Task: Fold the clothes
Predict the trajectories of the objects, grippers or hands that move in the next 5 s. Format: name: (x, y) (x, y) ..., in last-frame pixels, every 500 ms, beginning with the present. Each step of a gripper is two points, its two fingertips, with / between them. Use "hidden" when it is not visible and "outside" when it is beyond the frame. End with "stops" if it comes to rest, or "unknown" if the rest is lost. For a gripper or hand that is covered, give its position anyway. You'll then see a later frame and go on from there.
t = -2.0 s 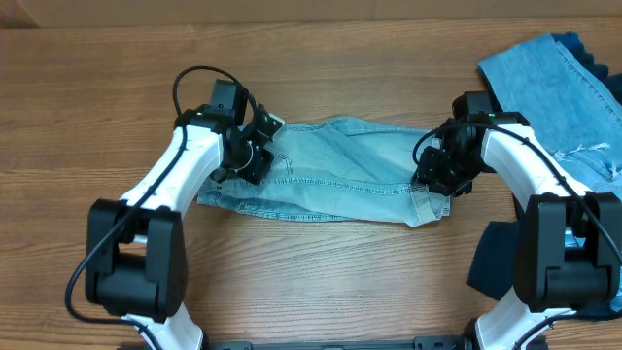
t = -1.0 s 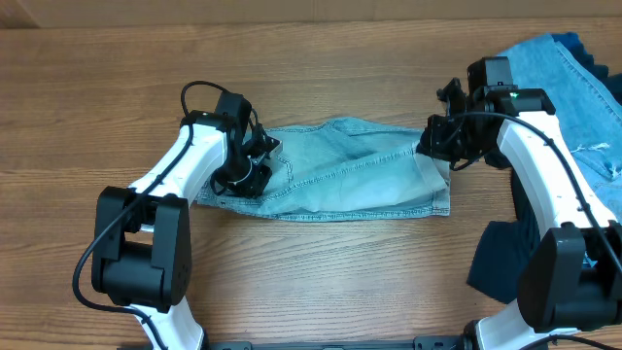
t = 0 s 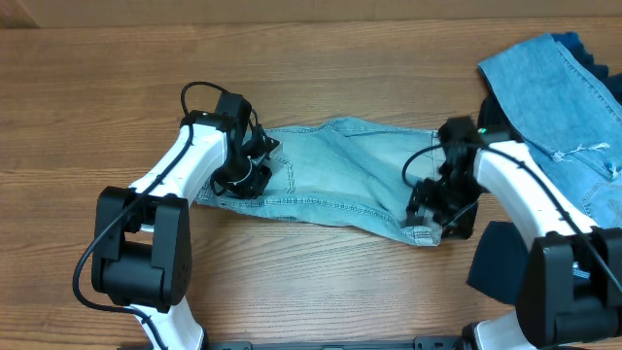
light blue denim shorts: (329, 176) (329, 176) (329, 176) (329, 175) (324, 173) (321, 171) (324, 170) (325, 171) (324, 172) (335, 169) (346, 167)
robot's left gripper: (258, 193)/(259, 194) (257, 193)/(260, 194) (257, 193)/(260, 194) (257, 193)/(260, 194) (258, 186)/(258, 186) (254, 124)/(257, 126) (260, 183)/(260, 183) (262, 193)/(262, 193) (247, 173)/(247, 173) (244, 151)/(244, 151) (244, 151)/(244, 151)
robot's right gripper: (409, 221)/(441, 237) (428, 182)/(452, 194) (423, 190)/(437, 197) (433, 174)/(447, 181) (440, 148)/(440, 148) (438, 139)/(468, 152) (427, 178)/(427, 178) (434, 220)/(434, 220) (425, 153)/(459, 170) (409, 168)/(443, 182) (426, 179)/(427, 179)

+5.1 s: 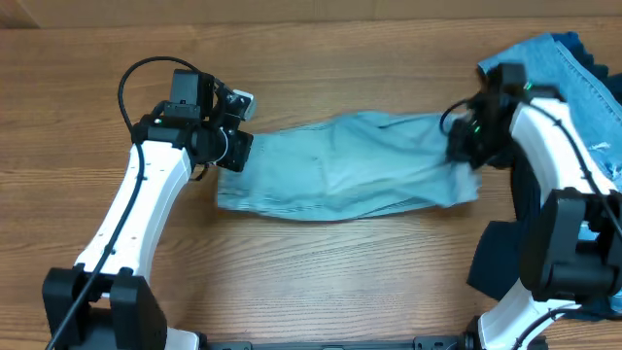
light blue denim shorts: (348, 166) (333, 167) (318, 169) (304, 175) (301, 176) (301, 176) (301, 176) (301, 176) (301, 176) (307, 179) (262, 147)
robot's left gripper: (244, 149)/(244, 149) (209, 132)/(211, 132) (210, 142)/(212, 143) (211, 146)/(215, 148) (211, 153)/(216, 155) (210, 161)/(218, 164) (199, 160)/(242, 162) (230, 183)/(257, 177) (242, 178)/(264, 171) (271, 180)/(289, 174) (260, 144)/(261, 143)
robot's right gripper: (452, 159)/(452, 159) (358, 154)/(359, 154) (311, 167)/(311, 166) (273, 183)/(274, 182) (298, 151)/(298, 151) (319, 211)/(319, 211) (391, 133)/(391, 133) (386, 143)/(386, 143) (372, 148)/(372, 148) (339, 164)/(340, 164) (384, 138)/(384, 138)

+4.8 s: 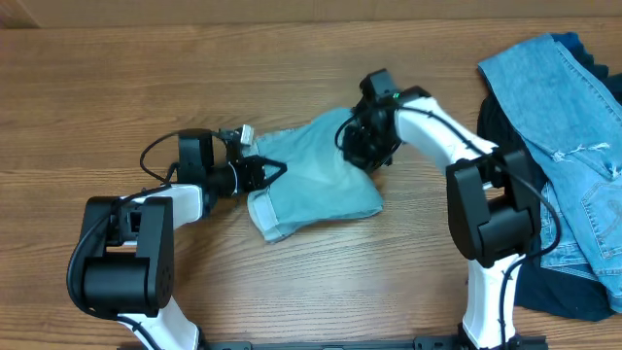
light blue denim shorts: (312, 176) (187, 103) (107, 105) (104, 107) (100, 109) stops
robot's left gripper: (283, 169)/(284, 168) (158, 108)/(159, 107) (85, 107)/(85, 106) (86, 107)/(85, 105) (86, 155)/(81, 116) (22, 136)/(63, 103) (183, 127)/(237, 149) (176, 138)/(229, 150) (122, 214)/(192, 221) (185, 209)/(234, 216) (189, 206)/(237, 213)
robot's right gripper: (346, 165)/(346, 165) (400, 122)/(400, 122) (401, 128)/(401, 128) (402, 131)/(402, 131) (402, 130)/(402, 130) (425, 132)/(425, 132) (477, 170)/(519, 187) (467, 174)/(523, 197) (451, 166)/(505, 187) (441, 166)/(494, 185) (441, 166)/(494, 186)

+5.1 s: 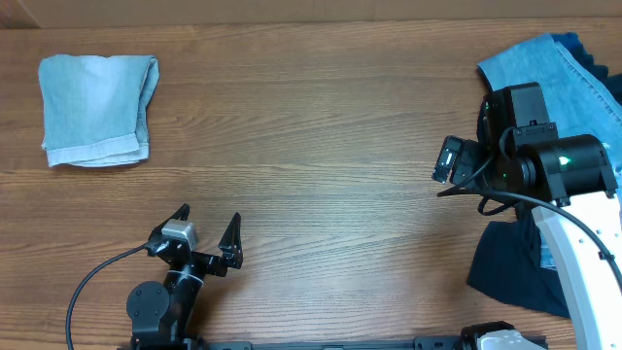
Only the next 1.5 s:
robot's right gripper: (441, 166)/(494, 186) (442, 164)/(495, 184) (457, 186)/(505, 204) (444, 210)/(484, 221)

